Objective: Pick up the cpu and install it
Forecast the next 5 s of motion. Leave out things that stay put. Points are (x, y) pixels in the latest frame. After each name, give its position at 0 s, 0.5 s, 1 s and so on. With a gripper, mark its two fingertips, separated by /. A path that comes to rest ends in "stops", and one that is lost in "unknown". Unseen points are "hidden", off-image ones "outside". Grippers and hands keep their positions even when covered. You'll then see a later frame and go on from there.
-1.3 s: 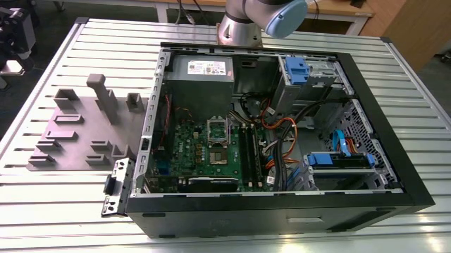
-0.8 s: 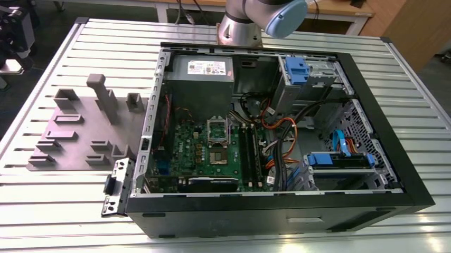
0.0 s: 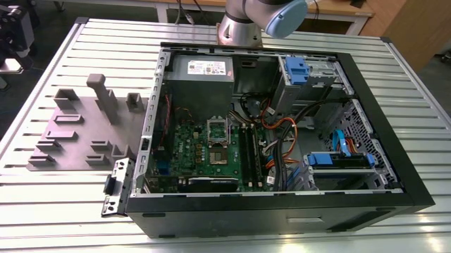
square silver CPU: (9, 66) (9, 65) (8, 64) (8, 64) (7, 63) (6, 62) (6, 61) (5, 59) (3, 58) (2, 56) (1, 55)
gripper: (31, 73)/(8, 73) (31, 72)/(7, 72) (30, 71)/(7, 71) (30, 71)/(6, 71) (29, 70)/(6, 70) (29, 69)/(5, 69) (28, 68)/(4, 68) (27, 67)/(3, 67) (25, 65)/(1, 65) (24, 63)/outside (23, 62)/outside

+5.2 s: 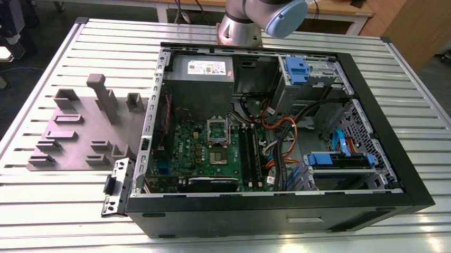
gripper: (22, 61)/outside (22, 61)/outside (25, 61)/(0, 61) (25, 61)/(0, 61) (25, 61)/(1, 61) (25, 61)/(1, 61) (25, 61)/(1, 61) (25, 61)/outside (23, 59)/outside (22, 57)/outside (19, 53)/outside

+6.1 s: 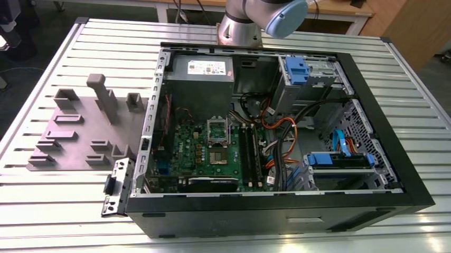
gripper: (18, 50)/outside (19, 51)/outside (21, 51)/outside (22, 51)/outside (24, 51)/outside (25, 51)/outside (26, 51)/(1, 51) stops

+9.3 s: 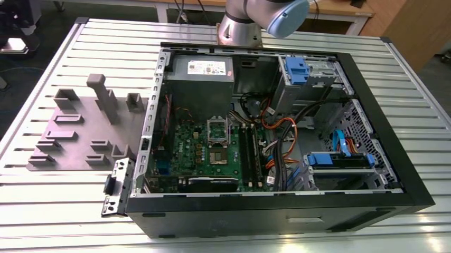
square silver CPU: (14, 46) (15, 46) (16, 46) (17, 46) (17, 46) (17, 46) (19, 46) (21, 46) (23, 46) (26, 46) (28, 46)
gripper: (36, 53)/(10, 53) (37, 53)/(11, 53) (38, 53)/(12, 53) (39, 53)/(13, 53) (39, 53)/(13, 53) (39, 53)/(13, 53) (40, 53)/(14, 53) (42, 53)/(17, 53) (44, 53)/(19, 53) (46, 53)/(20, 53) (48, 53)/(23, 53)

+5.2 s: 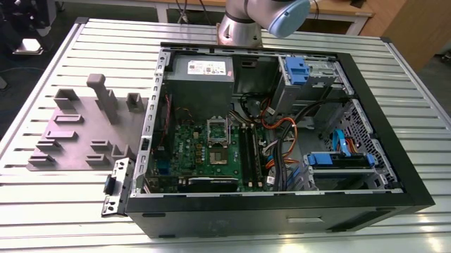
square silver CPU: (29, 46) (31, 46) (34, 46) (36, 46) (37, 46) (38, 46) (39, 46) (41, 47) (42, 47) stops
gripper: (50, 53)/(24, 53) (53, 54)/(27, 53) (55, 54)/(29, 53) (56, 54)/(31, 54) (58, 54)/(32, 54) (59, 54)/(34, 54) (60, 54)/(35, 54) (62, 54)/(36, 54) (63, 54)/(37, 54) stops

